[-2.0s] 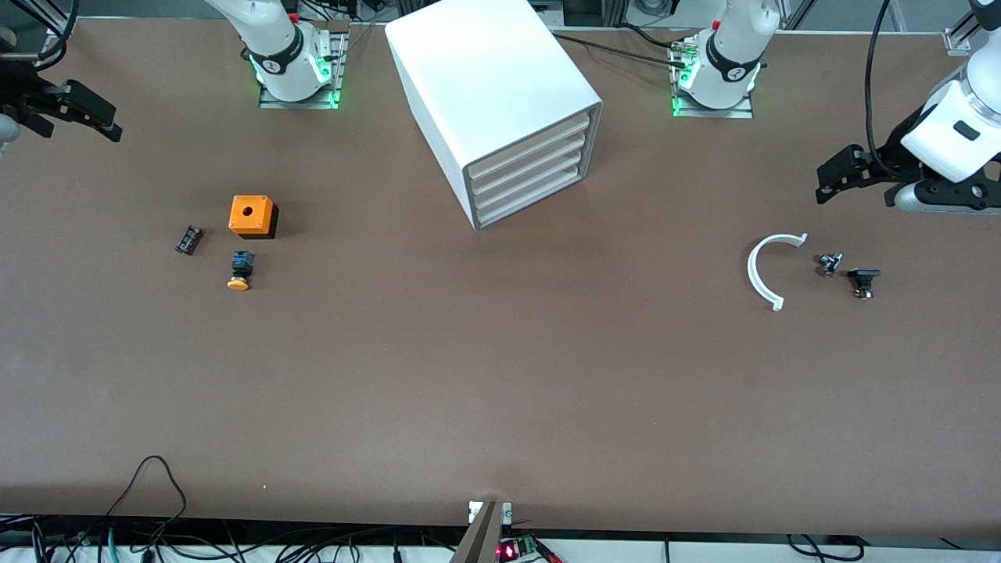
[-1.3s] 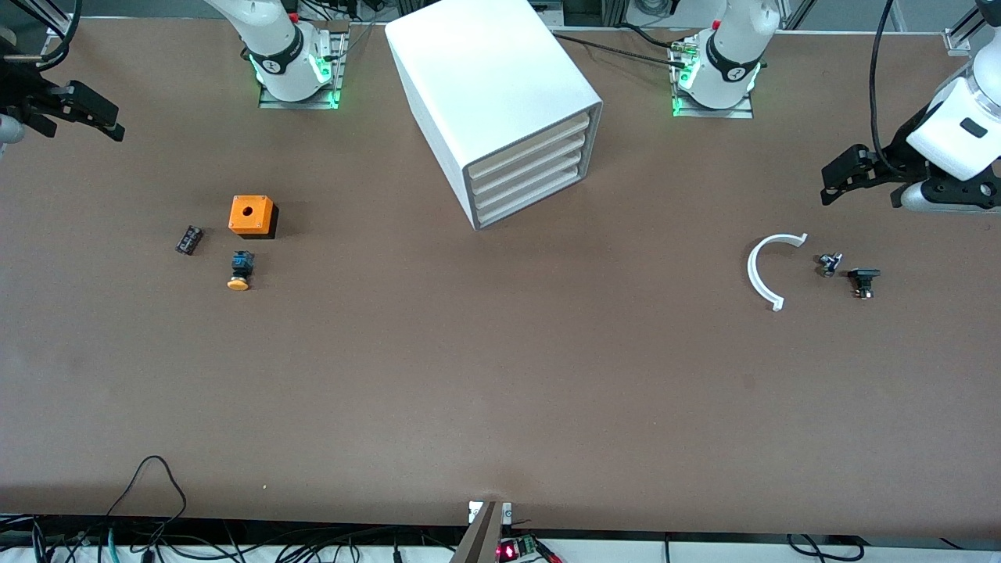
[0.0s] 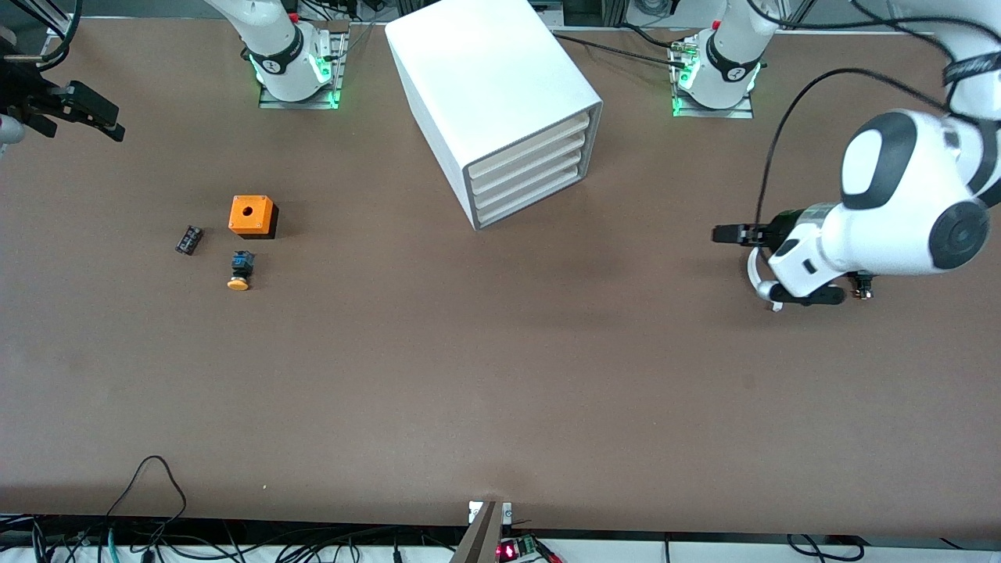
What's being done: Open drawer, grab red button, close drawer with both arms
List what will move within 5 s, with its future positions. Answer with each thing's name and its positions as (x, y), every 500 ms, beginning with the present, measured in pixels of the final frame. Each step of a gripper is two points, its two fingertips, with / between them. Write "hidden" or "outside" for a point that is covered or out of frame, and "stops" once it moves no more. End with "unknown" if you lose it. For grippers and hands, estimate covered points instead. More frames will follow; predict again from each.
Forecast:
white drawer: (500, 106) (500, 106) (500, 106) (500, 106) (509, 120) (545, 181) (557, 205) stops
red push button: hidden hidden hidden hidden hidden (554, 194) (565, 214) (565, 214) hidden hidden hidden
robot's left gripper: (714, 234)/(759, 237) (616, 208)/(642, 217) (565, 164)/(583, 177) (552, 146)/(567, 158) (552, 148)/(557, 152) (597, 212)/(600, 214) (614, 240)/(621, 244) (652, 261)/(668, 272) (697, 274)/(717, 288) (772, 247)/(816, 268) (805, 206)/(866, 206)
robot's right gripper: (57, 132)/(119, 137) (73, 150)/(134, 154) (131, 208)/(188, 208) (128, 208)/(186, 208) (142, 209)/(197, 208) (198, 248)/(254, 240) (335, 252)/(385, 231) (440, 234)/(481, 199) (521, 244)/(542, 197) (536, 239)/(542, 193) (542, 242)/(543, 198)

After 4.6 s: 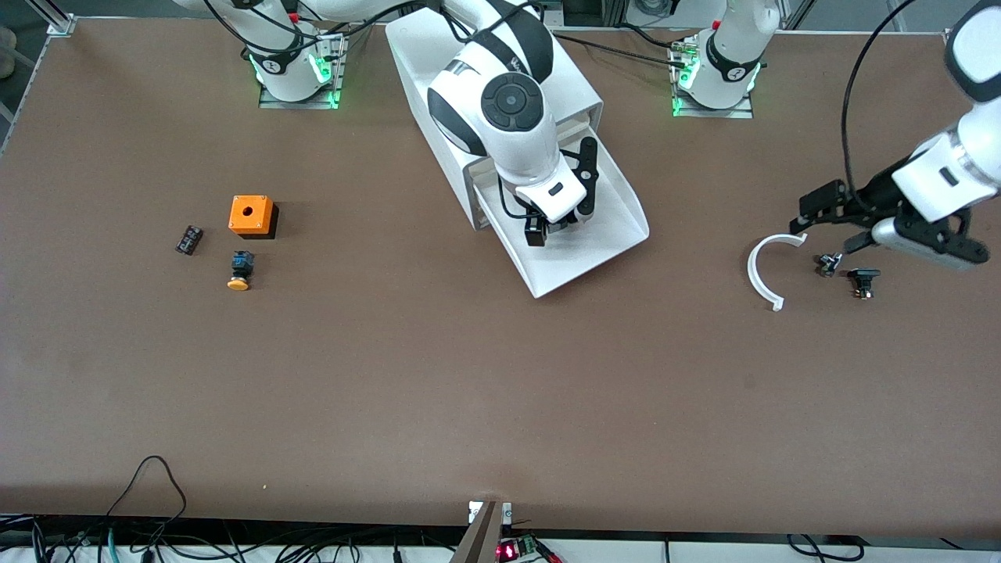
robot's left gripper: (791, 232)/(840, 249) (811, 205)/(871, 202) (838, 208)/(898, 200) (841, 209)/(901, 200) (841, 209)/(901, 200) (841, 209)/(900, 200) (841, 210)/(900, 201) (839, 211)/(898, 202) (826, 239)/(882, 226) (728, 287)/(772, 268) (650, 300)/(684, 278)
robot's right gripper: (539, 238)/(543, 193) (544, 242)/(545, 199) (552, 236)/(550, 195) (549, 238)/(548, 199) (552, 234)/(550, 199) (552, 230)/(551, 204) (555, 224)/(554, 209) (563, 223)/(561, 208) (562, 229)/(566, 213) (439, 294)/(455, 282) (317, 303)/(336, 301)

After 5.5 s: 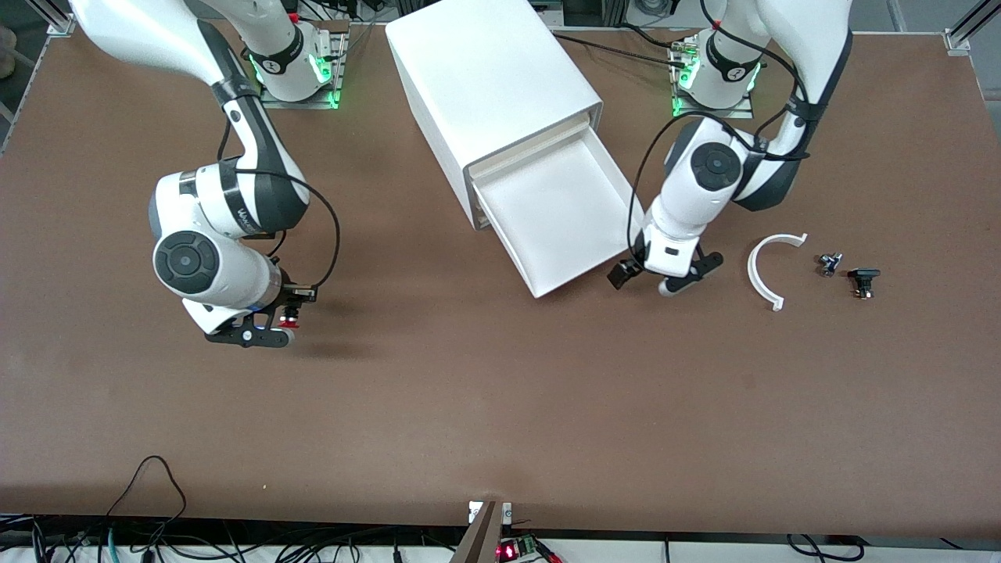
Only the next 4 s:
white drawer: (557, 205) (537, 176) (508, 124) (500, 106) stops
red push button: (289, 313) (299, 299) (303, 289) stops
robot's left gripper: (616, 285)/(649, 266) (577, 247)/(614, 233) (543, 192)/(583, 185) (536, 179)/(577, 175) (566, 210)/(607, 201) (669, 237)/(719, 234) (782, 210)/(844, 213) (834, 199)/(899, 202) (834, 200)/(898, 203)
robot's right gripper: (284, 295)/(301, 297) (288, 293)/(303, 293) (290, 283)/(307, 282) (263, 279)/(306, 278) (224, 271)/(276, 272) (183, 259)/(241, 261) (79, 234)/(140, 244) (19, 160)/(86, 168) (23, 152)/(91, 160)

